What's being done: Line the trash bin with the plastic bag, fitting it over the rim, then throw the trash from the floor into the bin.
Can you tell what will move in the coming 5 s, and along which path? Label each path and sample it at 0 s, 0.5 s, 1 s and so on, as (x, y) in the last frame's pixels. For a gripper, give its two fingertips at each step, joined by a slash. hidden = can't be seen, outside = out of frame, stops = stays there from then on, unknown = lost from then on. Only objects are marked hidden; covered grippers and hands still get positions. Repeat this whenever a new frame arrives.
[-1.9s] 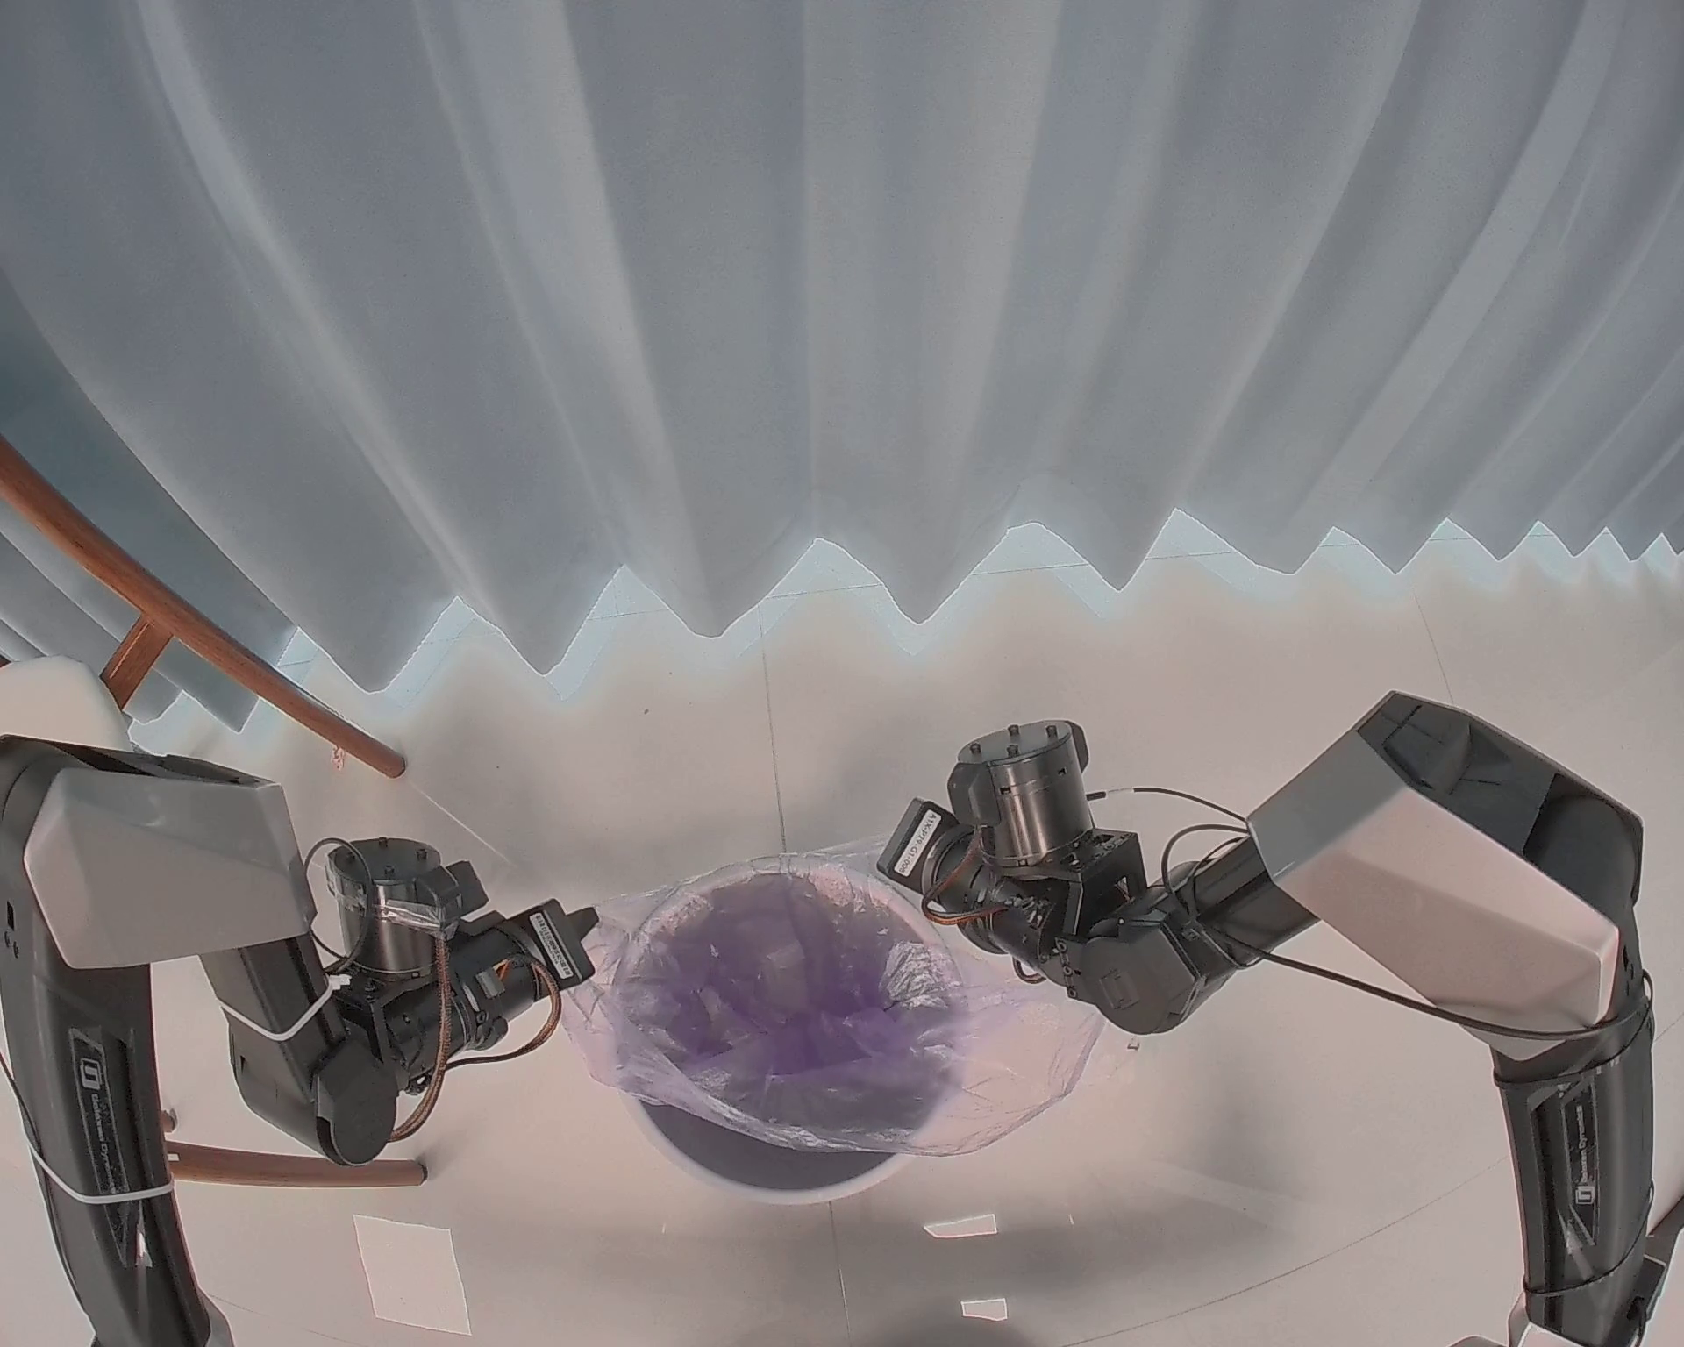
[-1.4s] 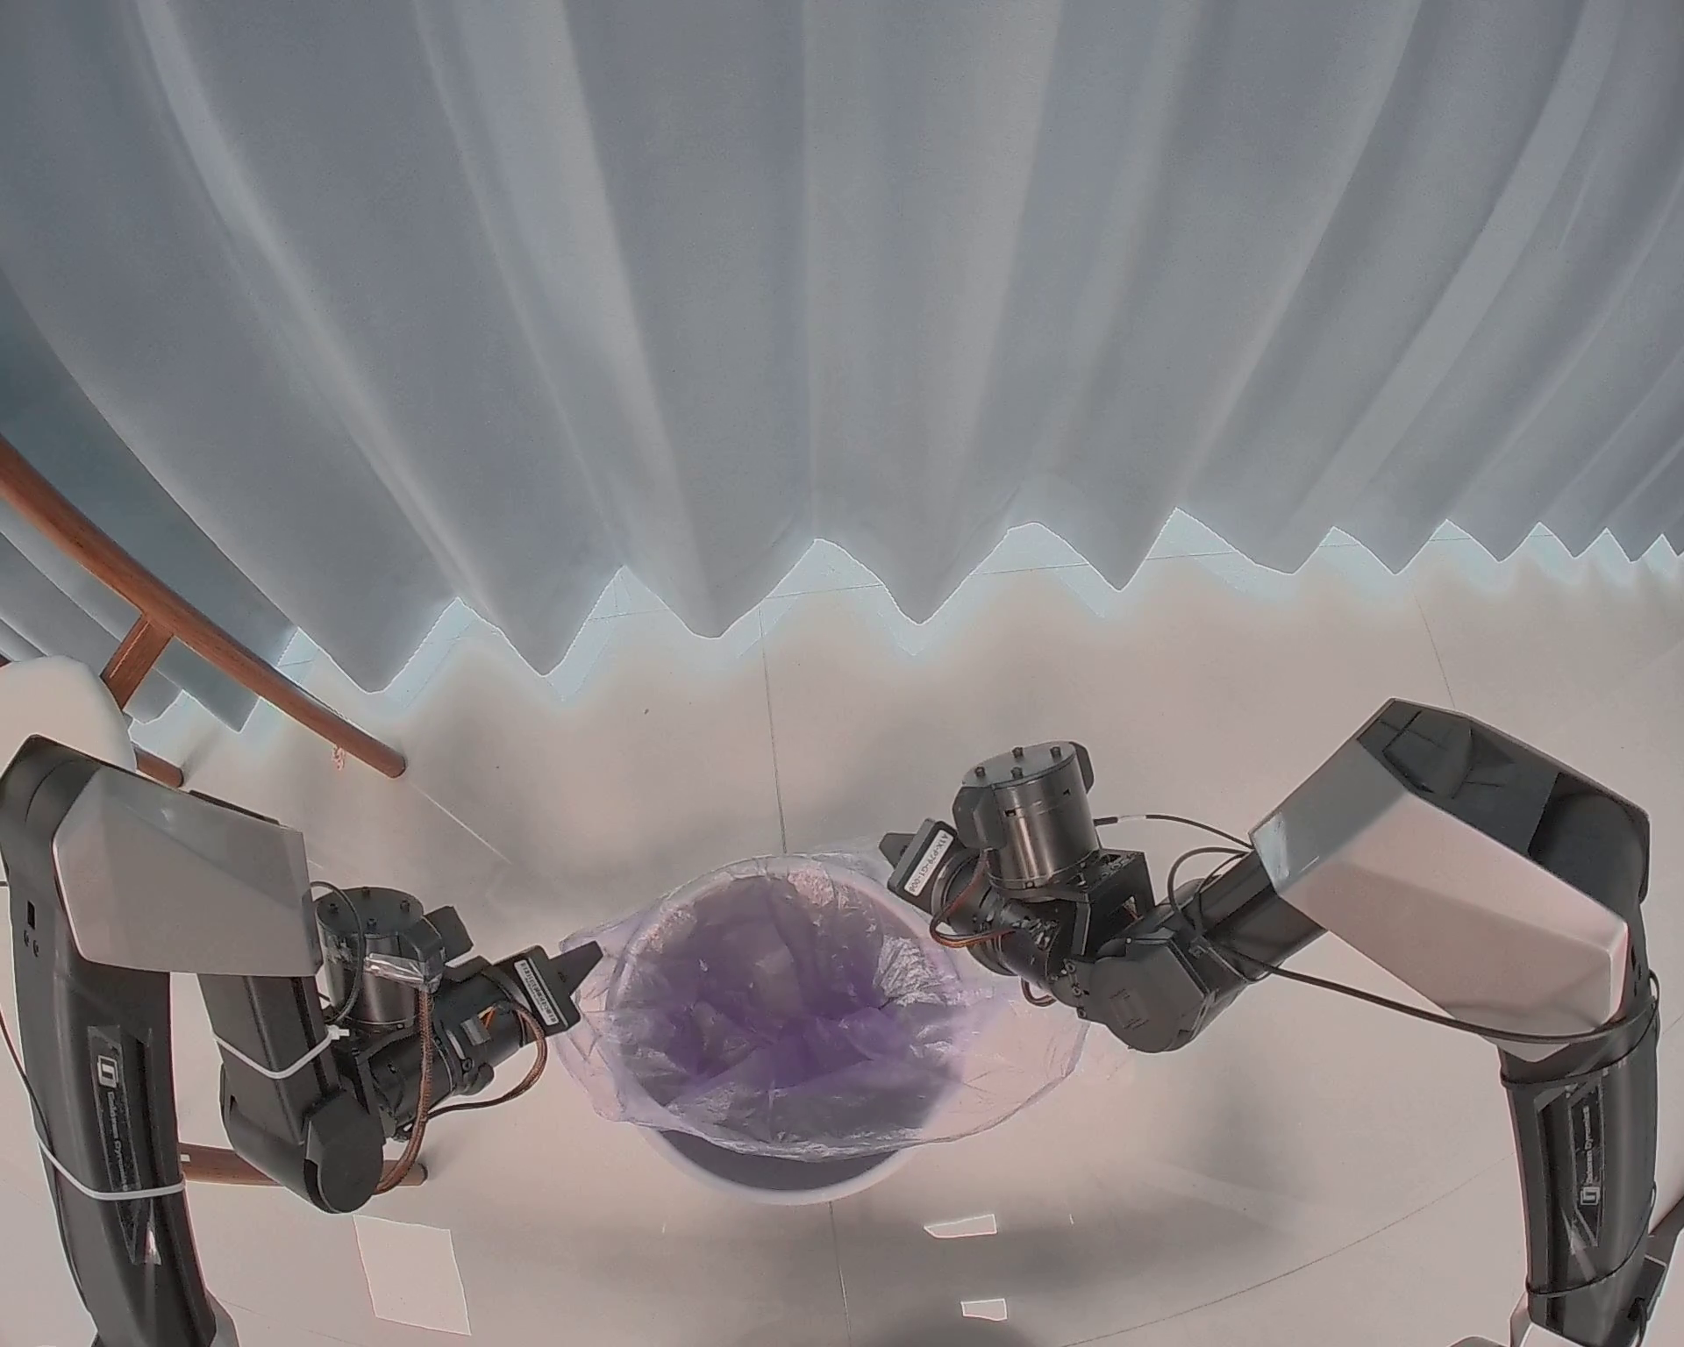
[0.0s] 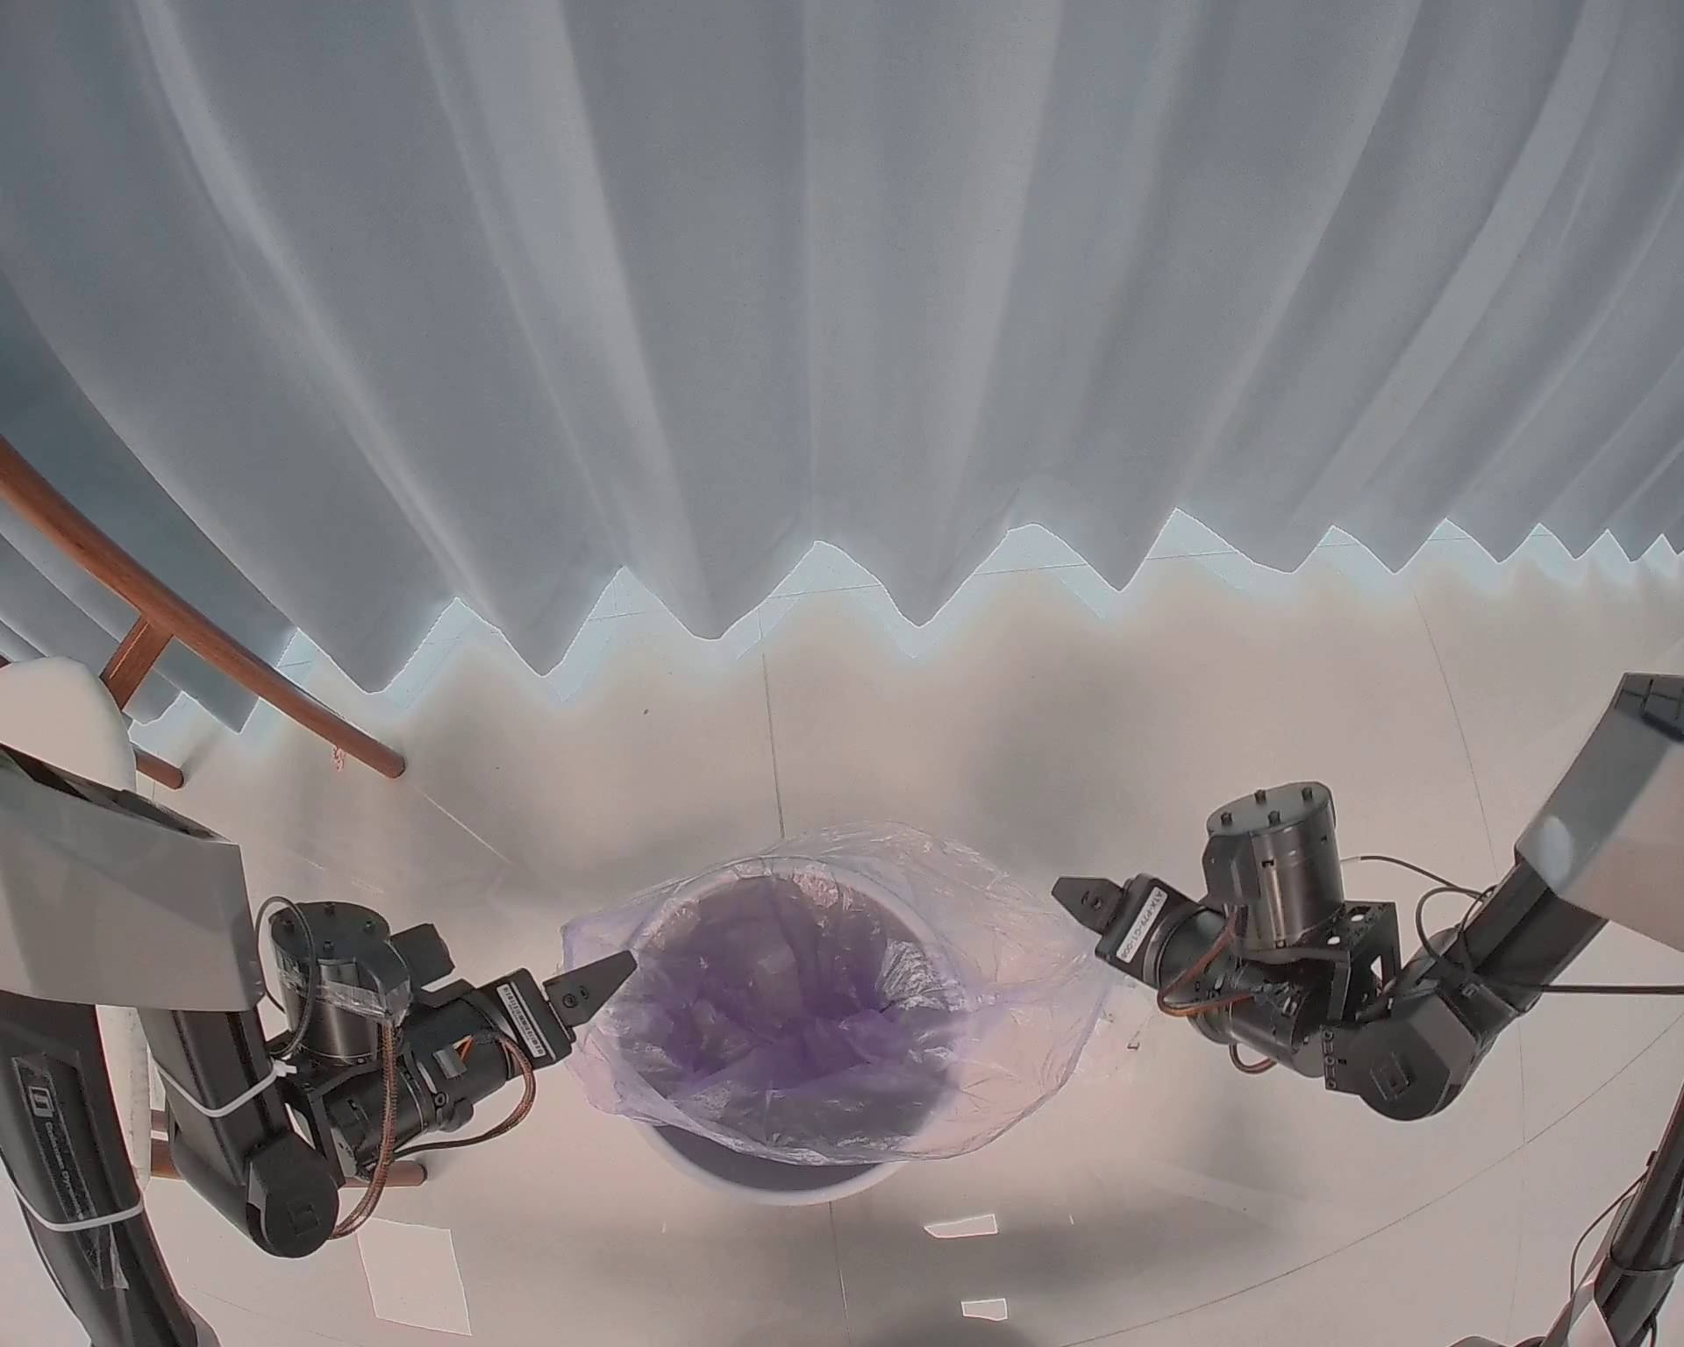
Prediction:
purple plastic bag: (816, 1000) (813, 1005) (811, 1010) (793, 1025) (776, 1039) (778, 1043) (780, 1047) (781, 1021) (780, 948) (779, 876) (774, 881)
round trash bin: (782, 1031) (782, 1031) (782, 1031) (784, 1031) (787, 1031) (785, 1030) (783, 1029) (782, 1000) (782, 927) (782, 855) (782, 855)
crumpled white paper: (1095, 1013) (1095, 1013) (1095, 1013) (1095, 1013) (1095, 1013) (1095, 1013) (1095, 1013) (1094, 992) (1092, 941) (1089, 889) (1089, 889)
robot's left gripper: (537, 1003)/(628, 966) (570, 1019)/(628, 999) (590, 1018)/(595, 1017) (555, 1074)/(560, 1073) (532, 1095)/(537, 1093) (545, 1115)/(550, 1115) (480, 1099)/(588, 1079) (465, 1086)/(572, 1055) (494, 1031)/(596, 988) (564, 1022)/(627, 995) (561, 1053)/(566, 1051)
robot's right gripper: (1063, 894)/(1167, 953) (1021, 978)/(1129, 1023) (1064, 1009)/(1076, 1014) (1036, 1065)/(1043, 1067) (991, 1112)/(997, 1113) (1014, 1108)/(1021, 1109) (983, 1096)/(1096, 1124) (1029, 1107)/(1136, 1137) (1052, 1131)/(1156, 1164) (1008, 1197)/(1121, 1218) (972, 1257)/(1091, 1263)

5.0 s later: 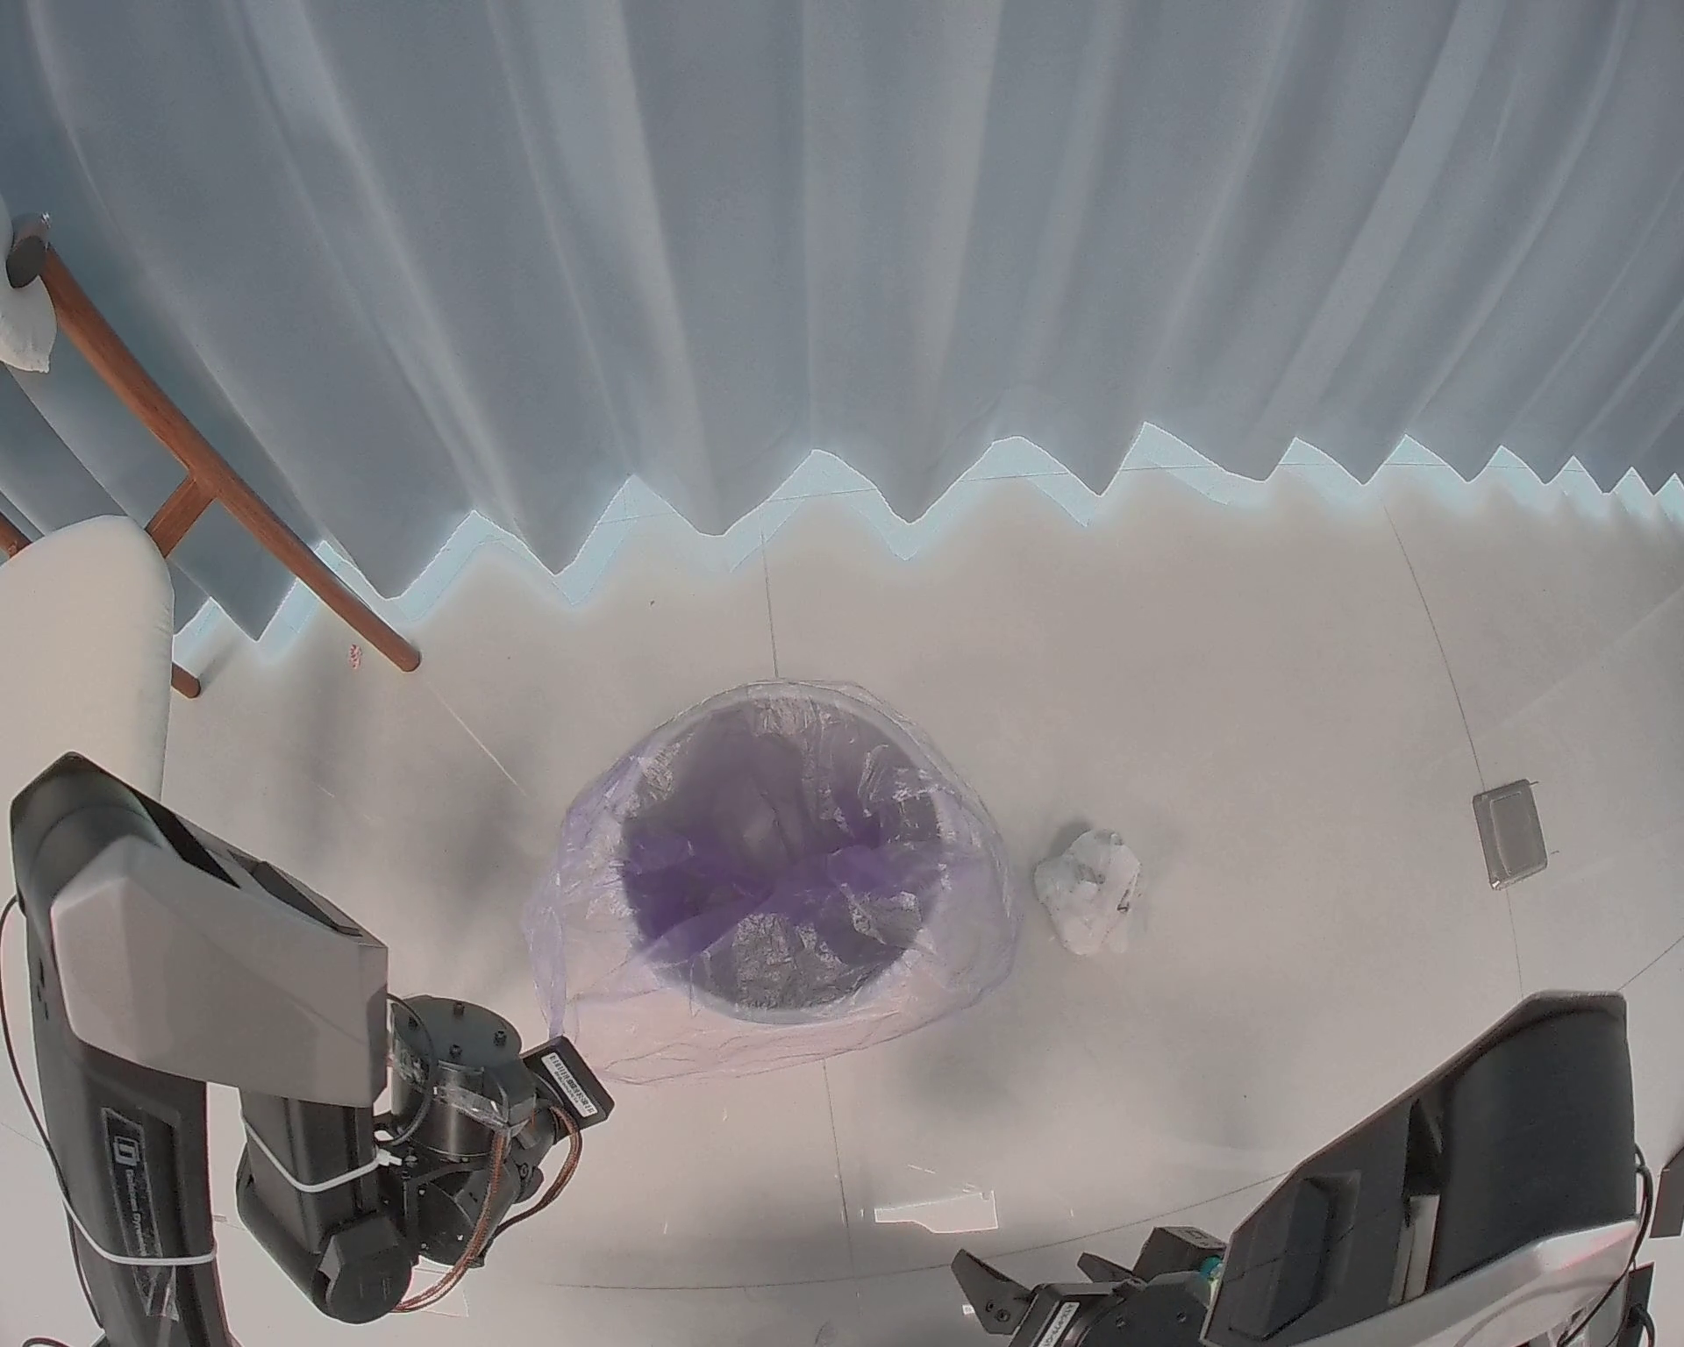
robot's left gripper: (561, 1053)/(566, 1051) (584, 1050)/(589, 1047) (607, 1027)/(612, 1025) (622, 1027)/(628, 1026) (560, 1040)/(678, 1023) (501, 995)/(633, 974) (412, 941)/(526, 893) (370, 894)/(458, 822) (376, 896)/(448, 810) (380, 905)/(454, 819) (356, 899)/(423, 805)
robot's right gripper: (972, 1257)/(1091, 1263) (964, 1275)/(1084, 1278) (967, 1275)/(1087, 1278) (964, 1287)/(1085, 1287) (954, 1322)/(1078, 1313) (1023, 1192)/(1135, 1213) (1071, 1039)/(1166, 1080) (1040, 928)/(1128, 984) (1009, 876)/(1093, 937) (966, 900)/(1051, 957) (991, 970)/(997, 973)

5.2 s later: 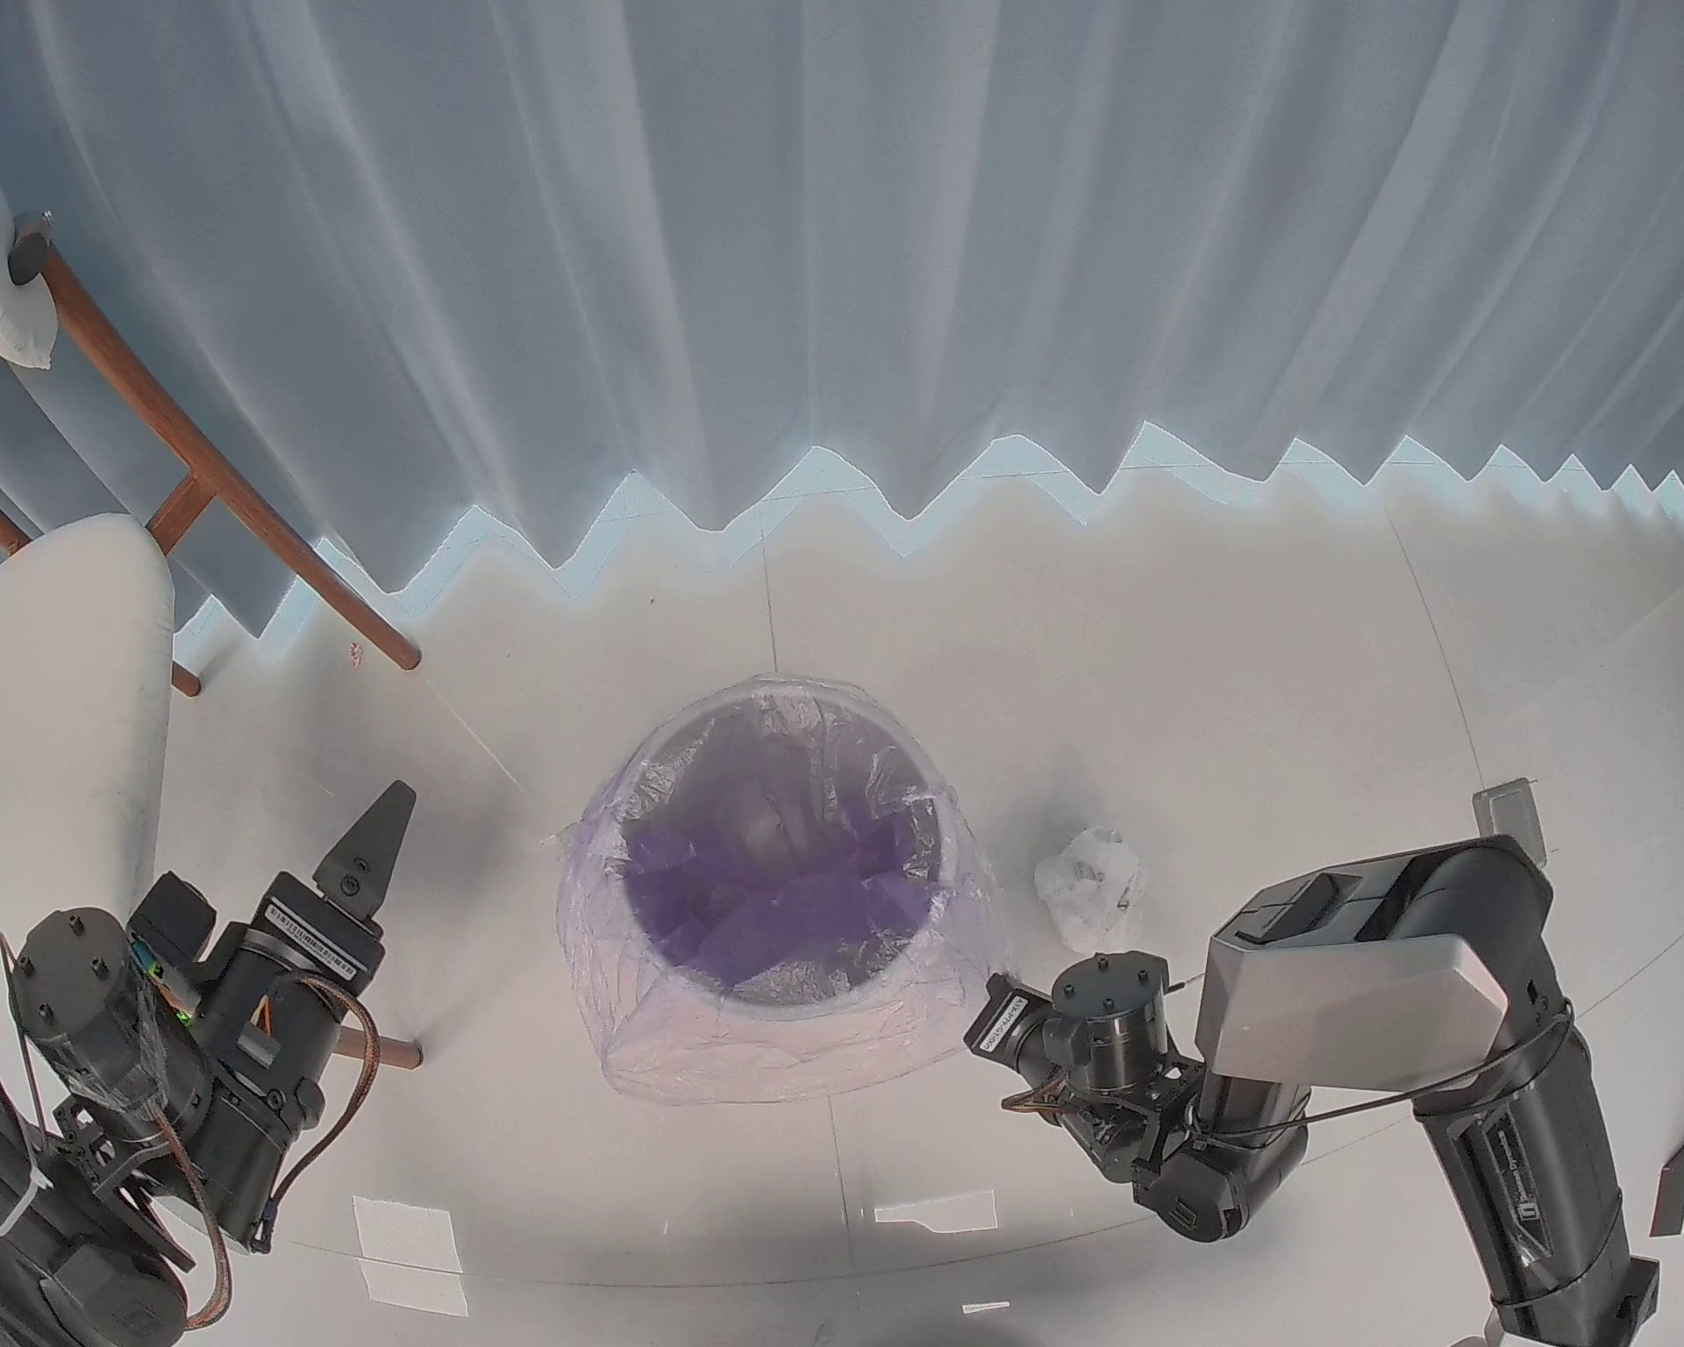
robot's left gripper: (342, 896)/(408, 800) (336, 892)/(400, 795) (338, 893)/(400, 795) (340, 894)/(393, 790) (351, 941)/(415, 842) (387, 970)/(477, 905) (484, 919)/(587, 899) (490, 910)/(586, 889) (518, 876)/(612, 855) (529, 882)/(622, 861) (575, 868)/(580, 867)
robot's right gripper: (998, 982)/(1004, 985) (985, 978)/(990, 981) (959, 964)/(1015, 989) (992, 987)/(1088, 1041) (1105, 1080)/(1193, 1139) (1153, 1099)/(1221, 1175) (1193, 1057)/(1246, 1148) (1197, 1053)/(1247, 1146) (1193, 1062)/(1245, 1154) stops

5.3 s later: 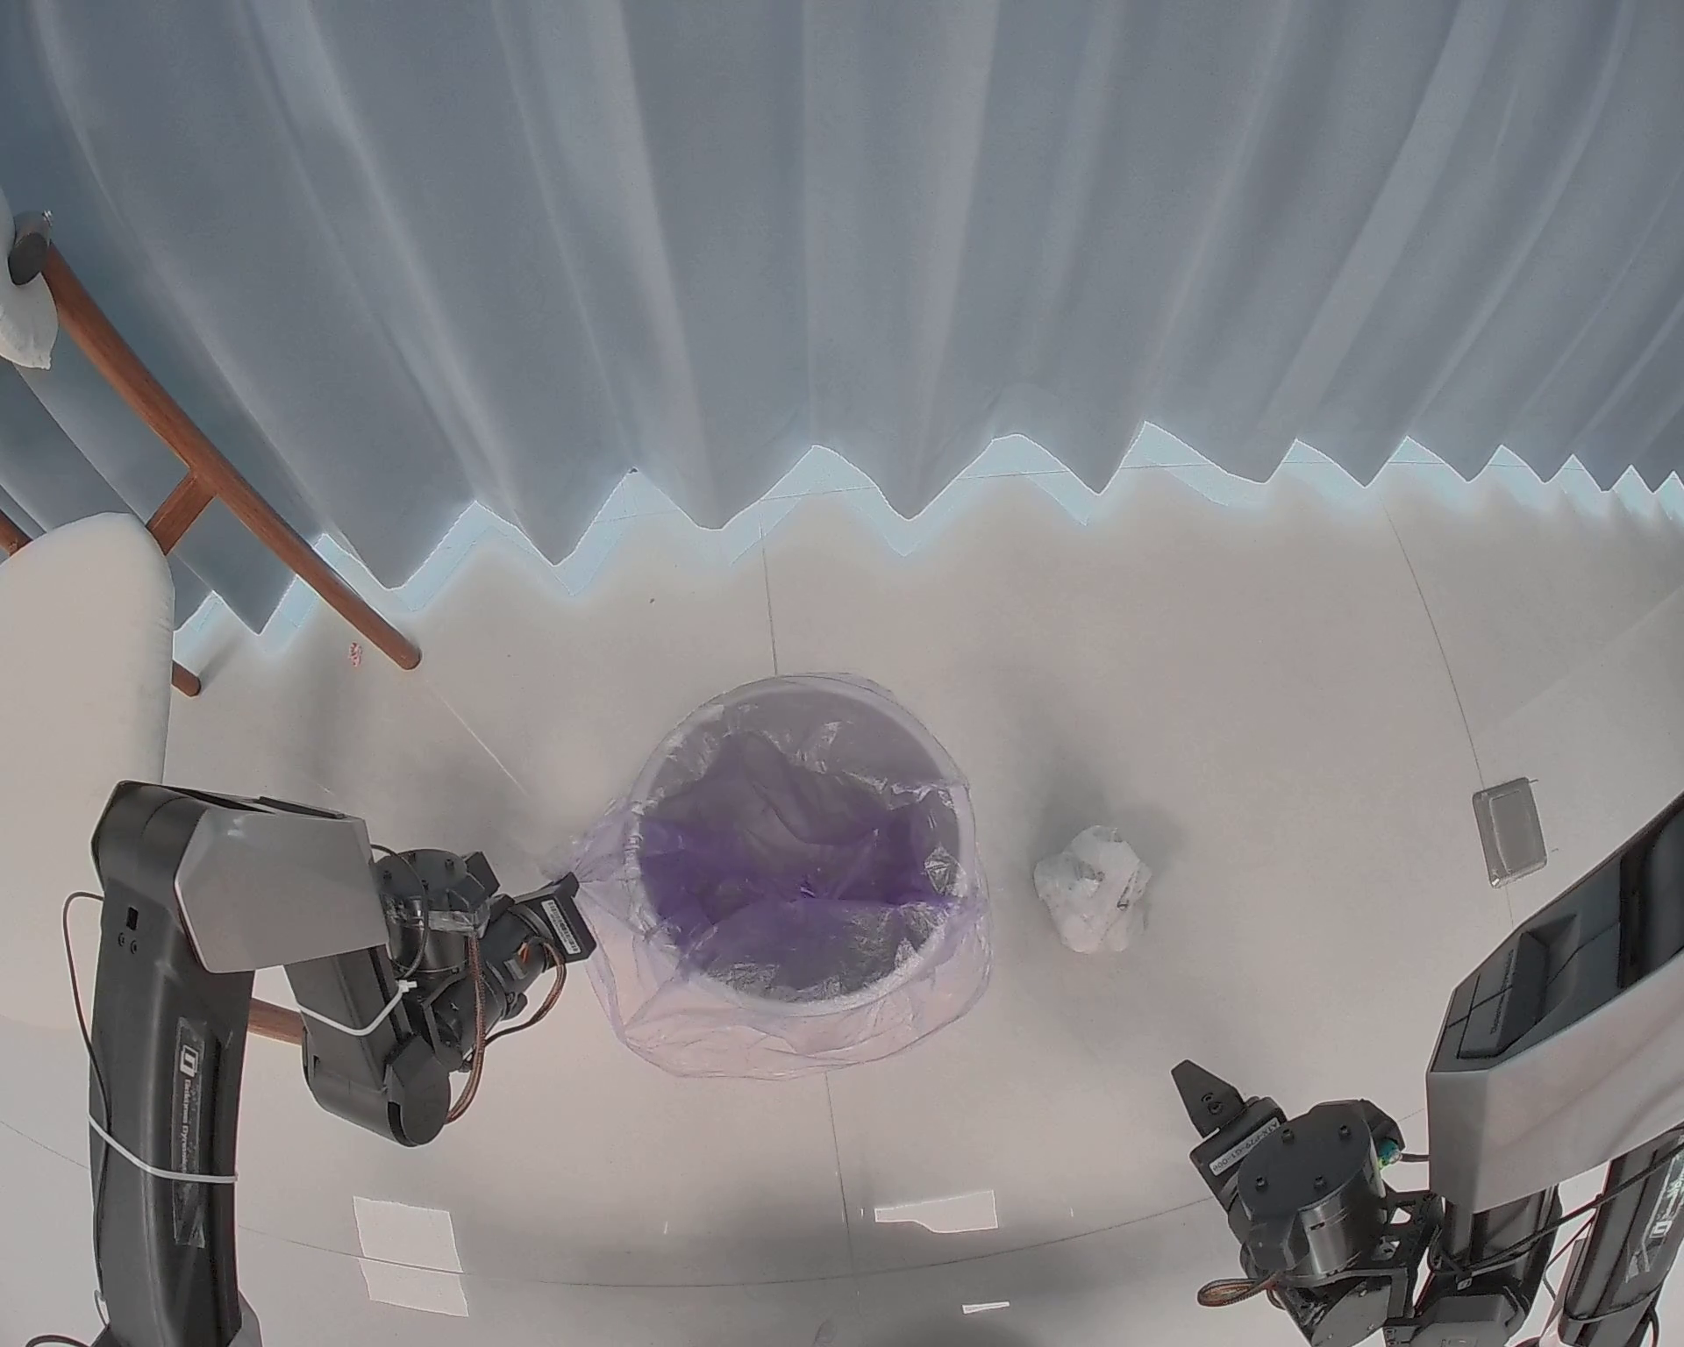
purple plastic bag: (787, 879) (791, 878) (790, 879) (789, 879) (789, 879) (789, 879) (761, 880) (726, 881) (697, 885) (669, 890) (647, 895)
round trash bin: (800, 847) (800, 847) (800, 847) (800, 847) (800, 847) (800, 847) (767, 848) (727, 850) (693, 854) (662, 859) (637, 864)
crumpled white paper: (1089, 889) (1089, 889) (1089, 889) (1089, 889) (1089, 889) (1089, 889) (1067, 890) (1040, 892) (1015, 896) (990, 901) (971, 906)
robot's left gripper: (568, 886)/(573, 885) (587, 903)/(592, 902) (525, 947)/(623, 921) (432, 918)/(526, 870) (313, 785)/(382, 713) (229, 799)/(270, 711) (180, 863)/(198, 767) (179, 902)/(197, 815) (173, 914)/(203, 837) (180, 957)/(224, 890) (177, 976)/(221, 906)
robot's right gripper: (1188, 1074)/(1244, 1162) (1187, 1077)/(1244, 1165) (1186, 1082)/(1244, 1168) (1186, 1085)/(1248, 1168) (1193, 995)/(1291, 1033) (1224, 763)/(1327, 809) (1238, 609)/(1331, 706) (1250, 732)/(1356, 787) (1170, 888)/(1288, 912) (1088, 917)/(1208, 931) (1033, 912)/(1150, 920)

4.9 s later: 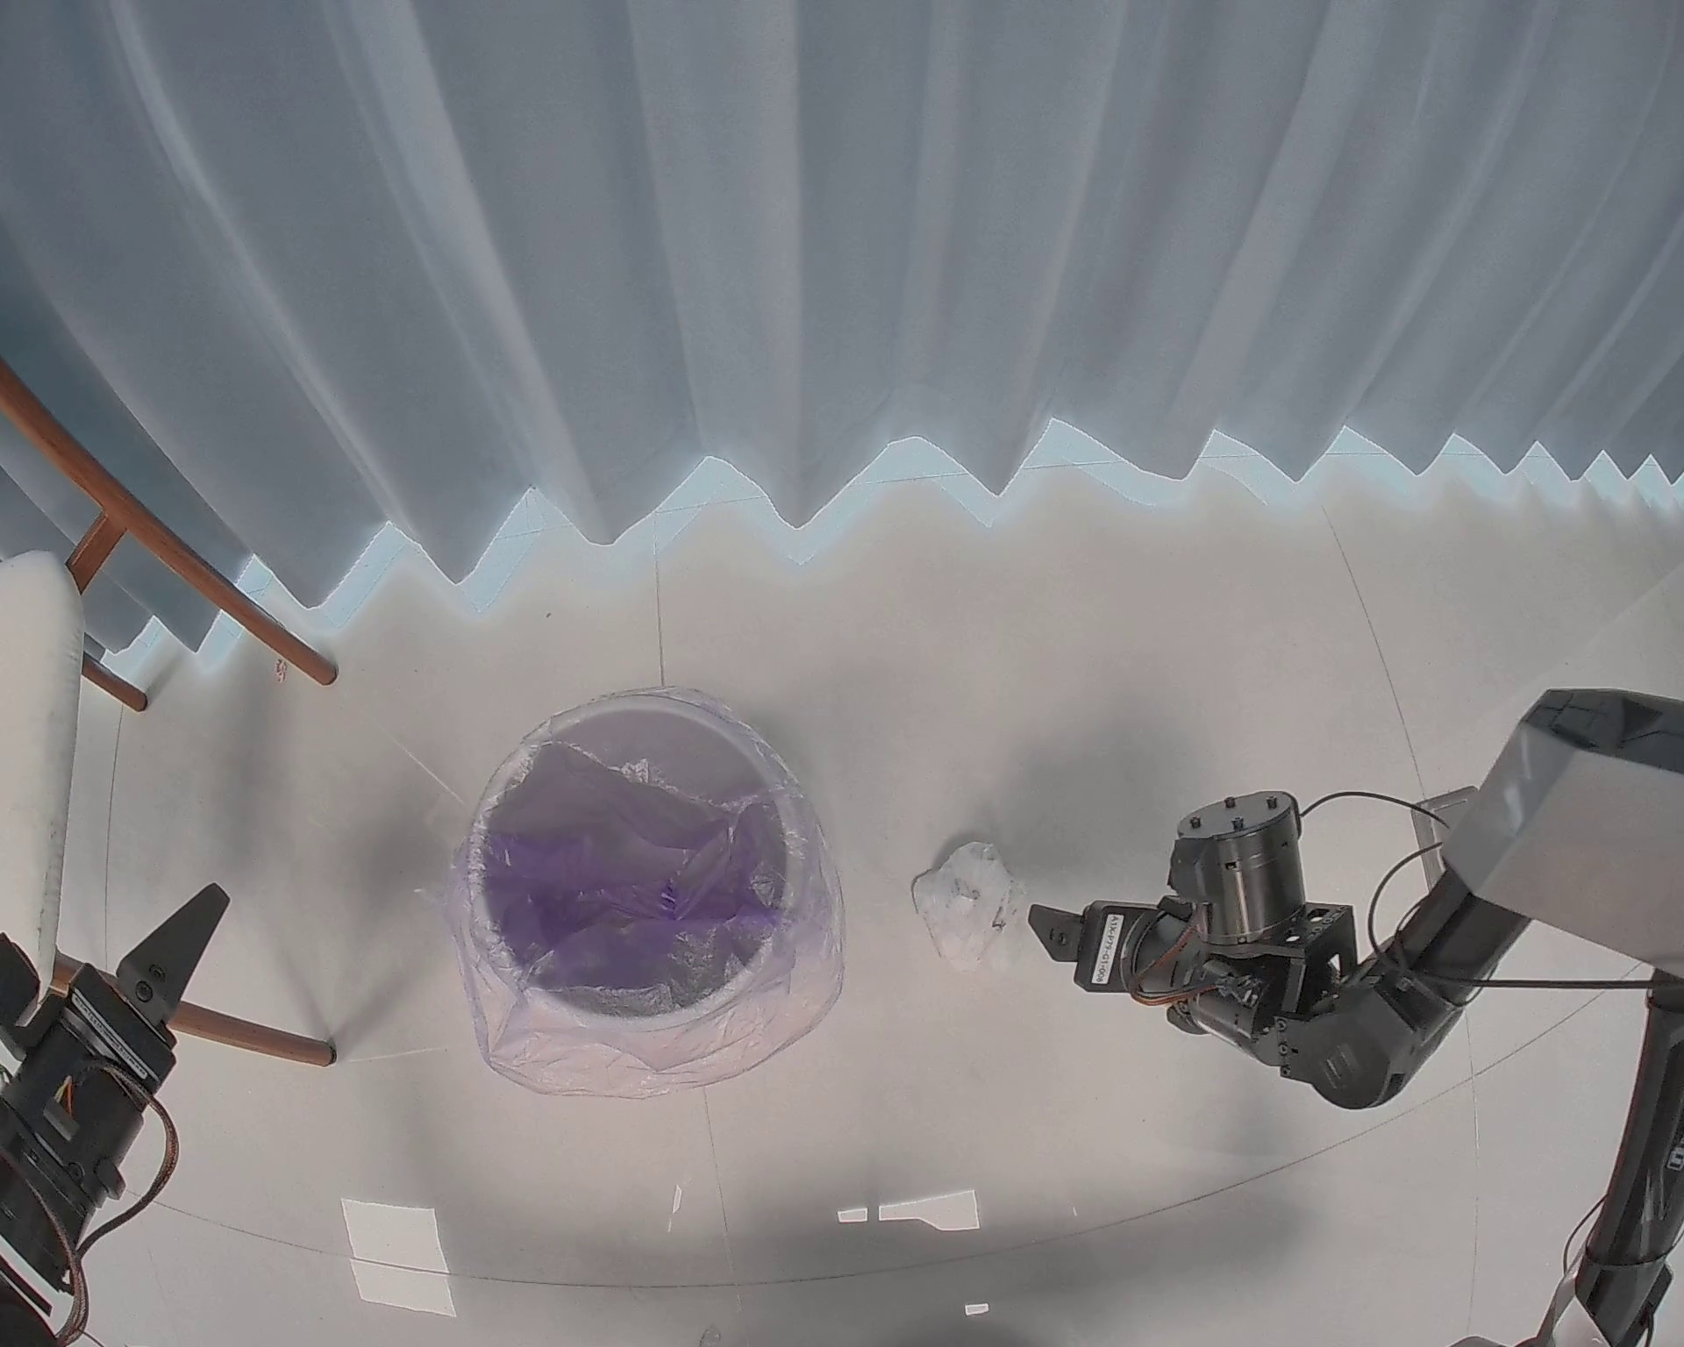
crumpled white paper: (971, 905) (971, 909) (971, 912) (971, 917) (979, 914) (1004, 904) (1037, 891) (1120, 857) (1186, 820) (1103, 814) (1021, 808)
robot's left gripper: (177, 970)/(221, 899) (165, 991)/(207, 912) (123, 985)/(155, 892) (113, 981)/(143, 886) (103, 984)/(130, 888) (104, 992)/(132, 897) (105, 1003)/(151, 924) (130, 999)/(187, 941) (141, 1047)/(209, 1034) (126, 1134)/(233, 1205) (37, 1118)/(143, 1150)
robot's right gripper: (1042, 915)/(1160, 923) (1002, 911)/(1113, 912) (955, 885)/(1061, 887) (955, 894)/(1059, 895) (987, 900)/(1039, 901) (1023, 882)/(1030, 884) (1069, 880)/(1077, 883) (1169, 834)/(1177, 838) (1278, 801)/(1286, 806) (1278, 755)/(1286, 760) (1096, 803)/(1106, 804)

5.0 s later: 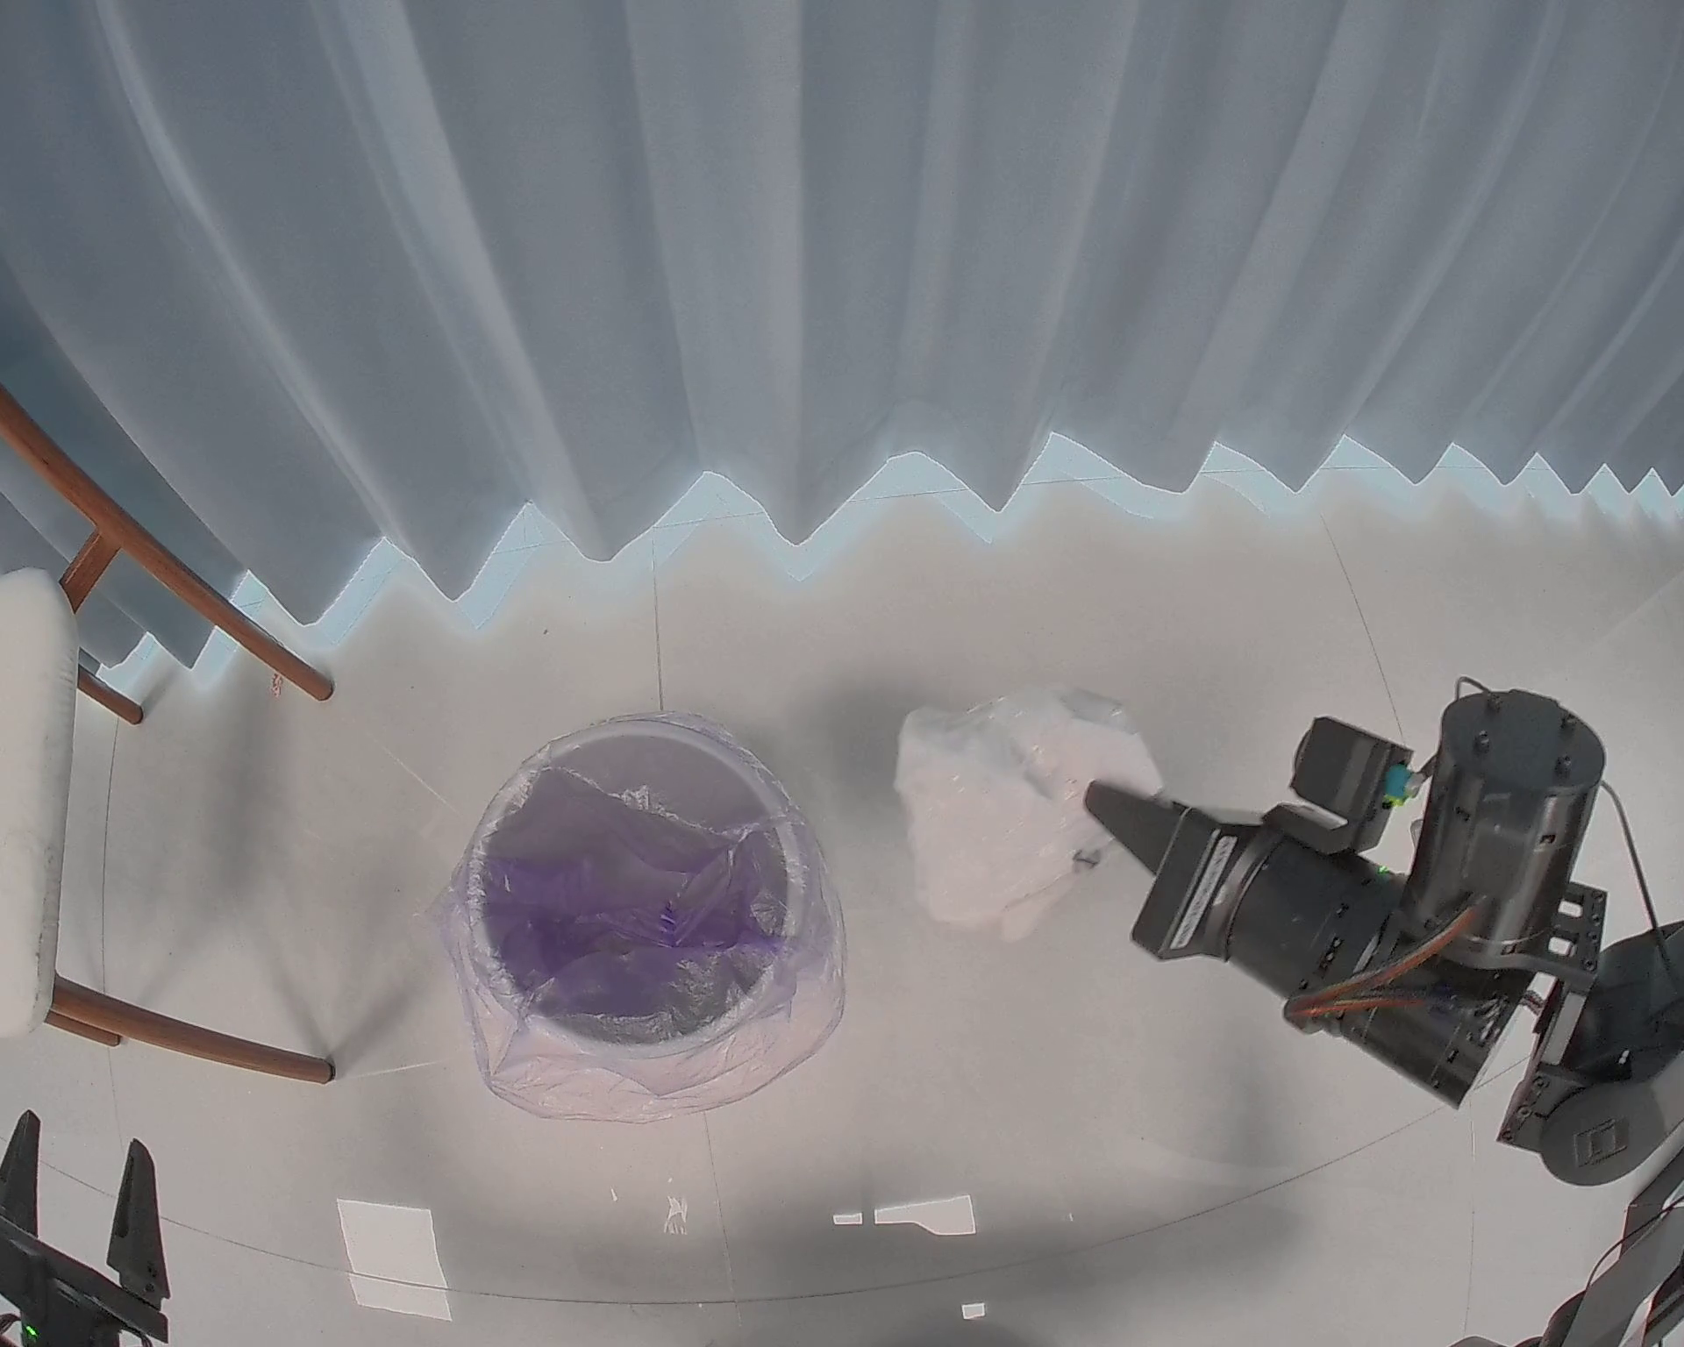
crumpled white paper: (1021, 808) (824, 855) (729, 860) (626, 814) (524, 768) (570, 819) (608, 852) (673, 879) (687, 884) stops
robot's left gripper: (37, 1118)/(143, 1150) (48, 1119)/(162, 1166) (33, 1127)/(140, 1153) (82, 1134)/(209, 1204) (80, 1135)/(205, 1202) (81, 1135)/(205, 1202) (81, 1135)/(205, 1202) (81, 1135)/(205, 1202) (80, 1134)/(205, 1201) (71, 1126)/(193, 1190) (63, 1119)/(183, 1181)
robot's right gripper: (1096, 803)/(1106, 804) (902, 850)/(914, 849) (796, 854)/(807, 853) (646, 793)/(658, 791) (580, 772)/(591, 770) (624, 824)/(634, 821) (666, 862)/(675, 860) (622, 871)/(728, 845) (664, 824)/(807, 799) (978, 755)/(1114, 748) (1320, 792)/(1426, 796)

